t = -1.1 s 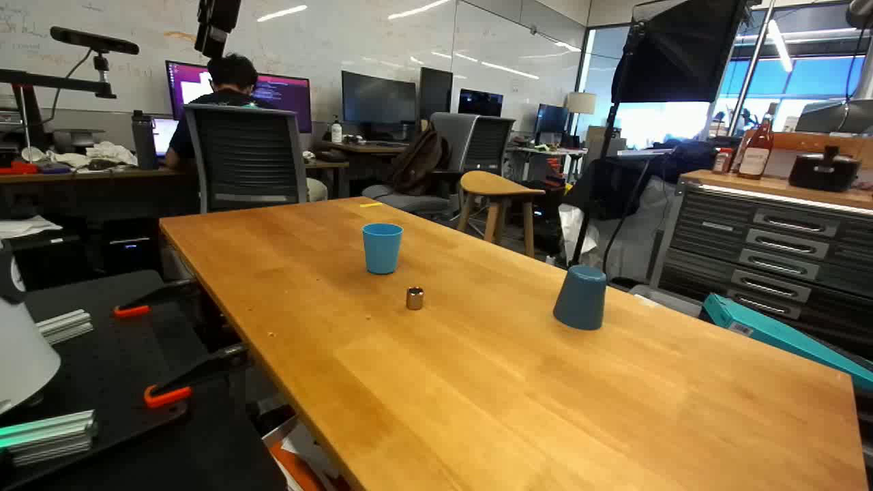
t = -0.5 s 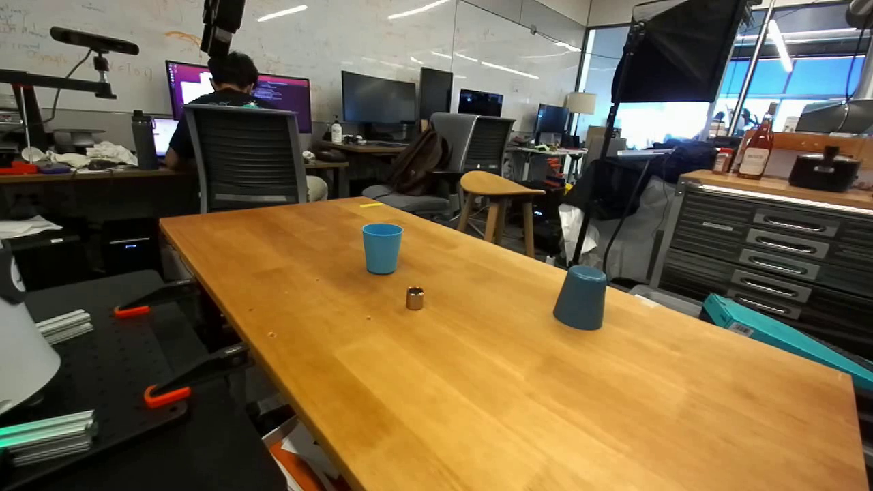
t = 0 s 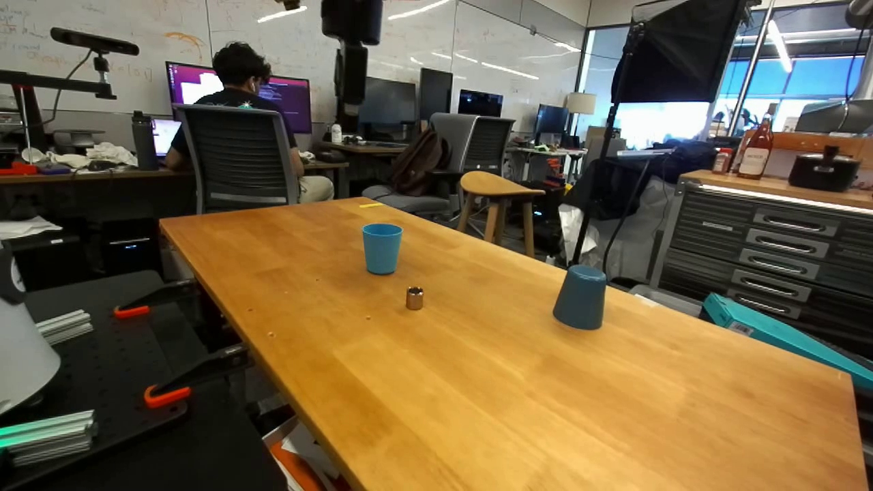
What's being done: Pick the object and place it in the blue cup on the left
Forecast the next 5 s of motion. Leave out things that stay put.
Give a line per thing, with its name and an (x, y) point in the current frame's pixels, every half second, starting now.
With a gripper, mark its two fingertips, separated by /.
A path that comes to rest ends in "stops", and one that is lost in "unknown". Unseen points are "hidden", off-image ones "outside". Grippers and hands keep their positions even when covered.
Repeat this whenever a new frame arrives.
small metal cylinder: (415, 297) (415, 297) (415, 297) (415, 297) (415, 297) (408, 252) (390, 204) (383, 209) (379, 218) hidden hidden
gripper: (350, 133)/(344, 125) (425, 242)/(417, 224) (425, 292)/(418, 271) (410, 312)/(408, 293) (414, 306)/(414, 298) (408, 267)/(407, 259) (390, 210)/(388, 202) (369, 215)/(367, 207) (381, 229)/(379, 221) (387, 232)/(384, 222) (386, 203)/(386, 202)

